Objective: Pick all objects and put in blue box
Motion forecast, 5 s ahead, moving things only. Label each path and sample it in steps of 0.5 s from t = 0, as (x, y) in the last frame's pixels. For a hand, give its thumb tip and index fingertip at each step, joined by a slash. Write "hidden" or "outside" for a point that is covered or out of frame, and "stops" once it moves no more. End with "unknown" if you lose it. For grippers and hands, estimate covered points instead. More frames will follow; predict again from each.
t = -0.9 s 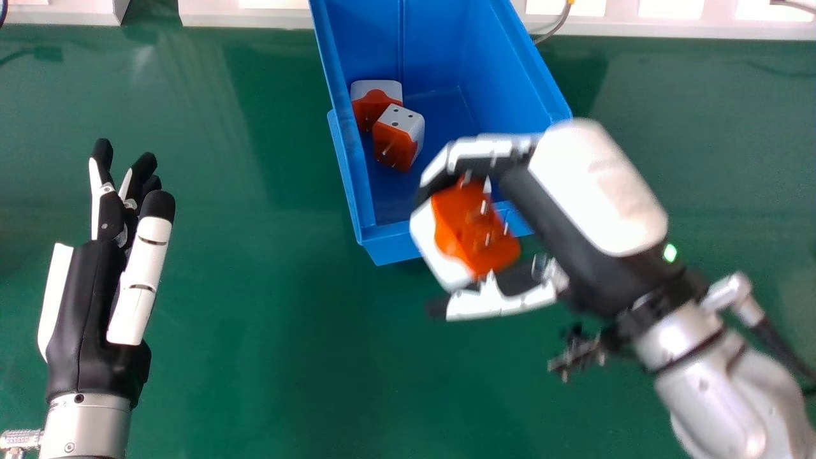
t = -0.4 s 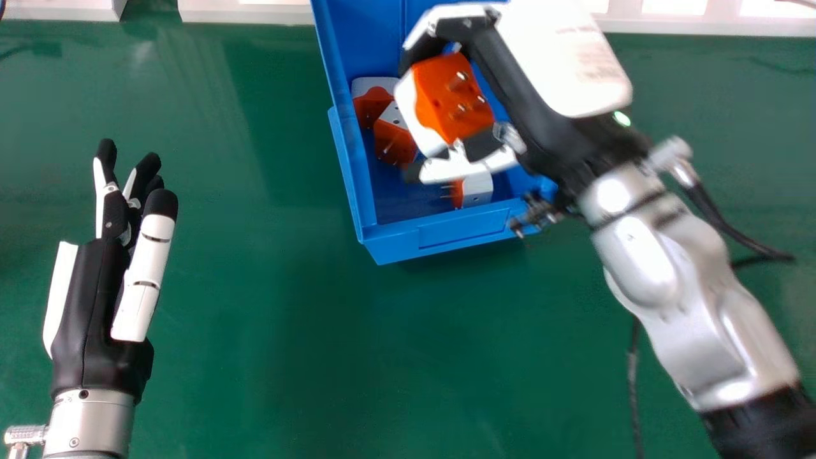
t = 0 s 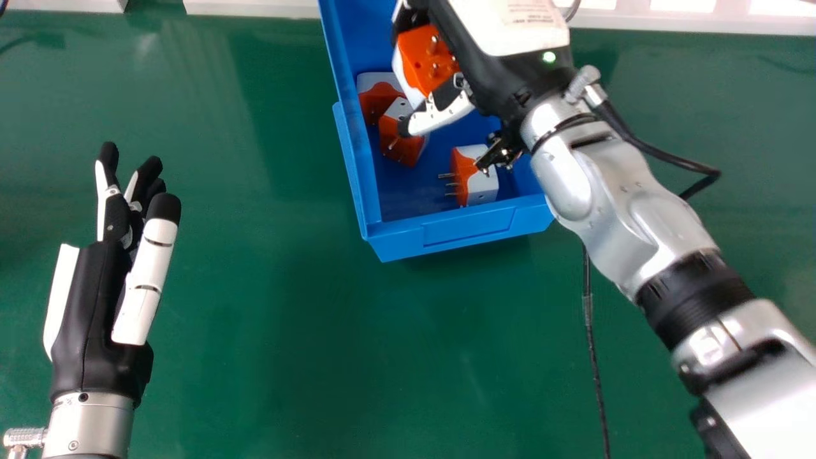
orange and white plug adapter: (427, 65) (444, 101) hidden hidden (439, 91) stops
left robot hand: (166, 200)/(110, 147) (166, 198)/(108, 143) (170, 195)/(111, 140) (173, 193)/(114, 138) (176, 191)/(117, 136) (170, 200)/(111, 148) (168, 202)/(110, 151) (167, 205)/(110, 154) (168, 208)/(110, 157) (153, 216)/(102, 167) (124, 226)/(78, 175)
right robot hand: (402, 129)/(398, 28) (435, 158)/(425, 70) (395, 156)/(399, 22) (392, 138)/(416, 11) (389, 120)/(433, 0) (447, 238)/(506, 70) (507, 260)/(553, 125) (567, 282)/(599, 180) (594, 269)/(626, 187) (612, 248)/(651, 180) (640, 218)/(672, 159)

